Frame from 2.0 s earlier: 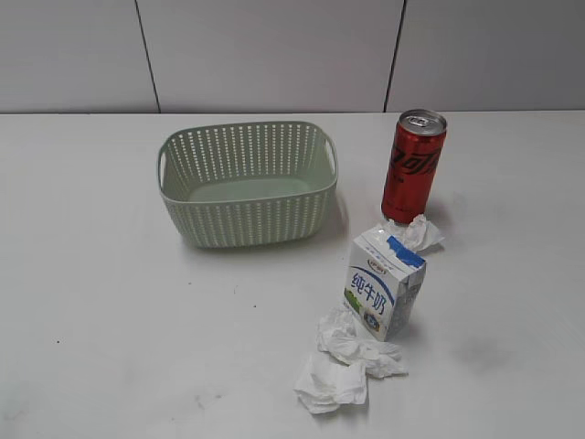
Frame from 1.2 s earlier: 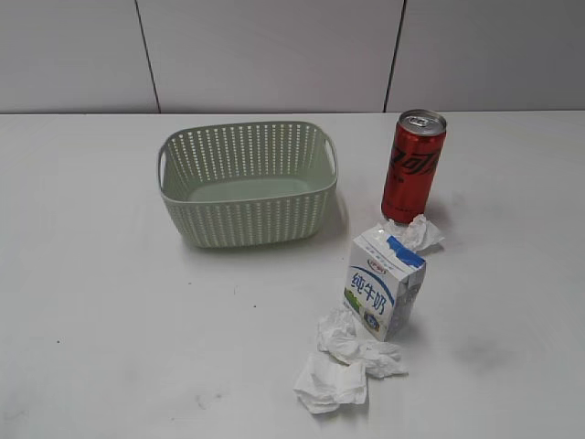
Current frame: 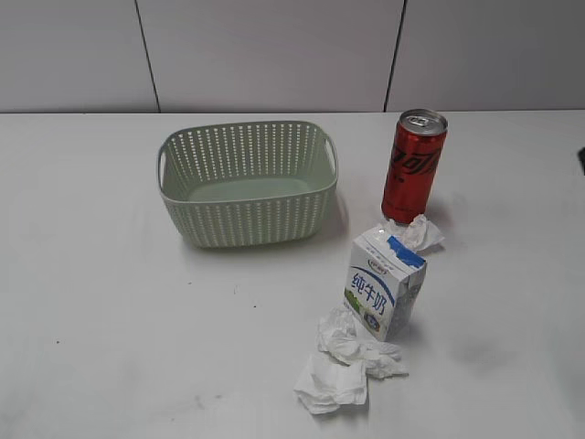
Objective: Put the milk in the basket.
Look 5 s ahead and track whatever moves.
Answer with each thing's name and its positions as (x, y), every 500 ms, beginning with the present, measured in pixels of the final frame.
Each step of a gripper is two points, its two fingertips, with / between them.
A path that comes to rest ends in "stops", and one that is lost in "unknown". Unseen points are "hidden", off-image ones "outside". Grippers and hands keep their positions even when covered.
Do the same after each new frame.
white and blue milk carton: (385, 284) (385, 284) (385, 284) (385, 284) (378, 257) (365, 211) (352, 164) (328, 169) (304, 174) (284, 178) (281, 178)
robot's right gripper: outside (451, 173)/(505, 138) (396, 253)/(446, 217) (364, 279)/(411, 246) (362, 290)/(395, 266) (371, 283)/(394, 267) (338, 153)/(363, 139) (312, 94)/(337, 83) (280, 139)/(302, 128) (273, 173)/(295, 161) (259, 169)/(297, 149)

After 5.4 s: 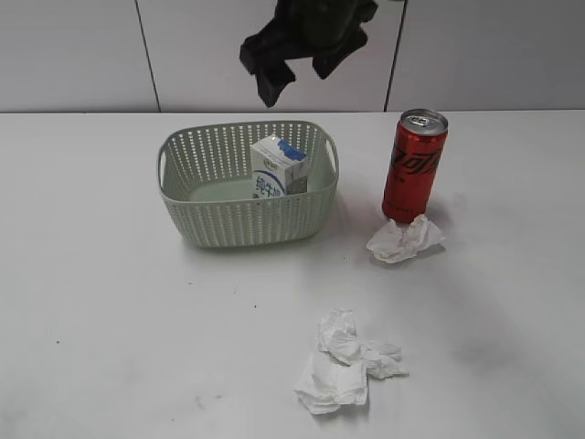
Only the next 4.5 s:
robot's right gripper: (270, 102)/(318, 77) (371, 10)/outside (544, 75)/outside outside outside stops

